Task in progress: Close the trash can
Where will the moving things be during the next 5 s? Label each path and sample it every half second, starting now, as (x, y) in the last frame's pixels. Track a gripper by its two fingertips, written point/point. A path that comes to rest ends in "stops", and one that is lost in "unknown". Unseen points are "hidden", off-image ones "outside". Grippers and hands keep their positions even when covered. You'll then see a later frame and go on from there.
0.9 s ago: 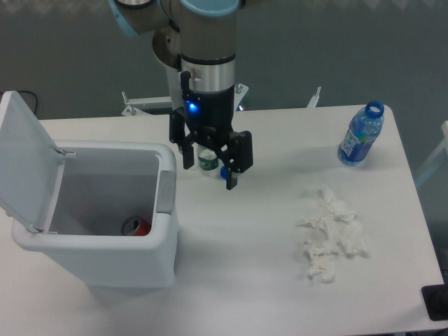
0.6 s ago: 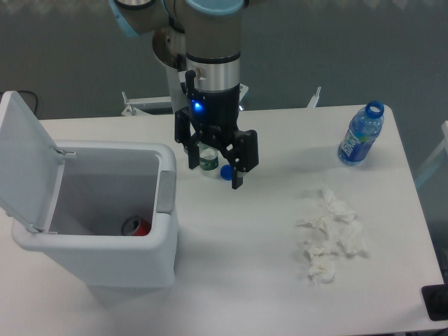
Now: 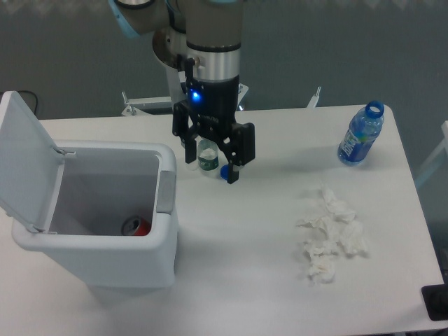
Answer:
white trash can lid: (27, 165) (27, 165) (27, 165) (27, 165) (27, 165) (27, 165) (27, 165) (27, 165) (31, 165) (48, 167) (69, 174)
gripper: (230, 181)/(191, 163) (206, 157)/(169, 140) (144, 133)/(100, 118) (60, 98)/(19, 78) outside outside outside outside outside (32, 134)/outside (77, 145)/(27, 132)

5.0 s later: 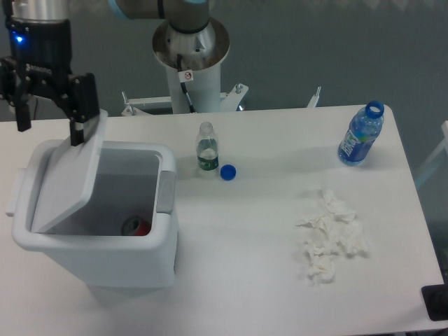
white trash can lid: (69, 174) (72, 176) (76, 178) (83, 182) (88, 186) (91, 189) (93, 191) stops
gripper: (77, 145)/(27, 132) (105, 155)/(53, 144) (135, 159)/(83, 150) (159, 167)/(106, 159) (184, 172)/(130, 167) (190, 179)/(137, 174) (195, 194)/(143, 188) (200, 200)/(149, 194) (205, 203)/(153, 197) (216, 185)/(162, 182) (313, 176)/(260, 172)

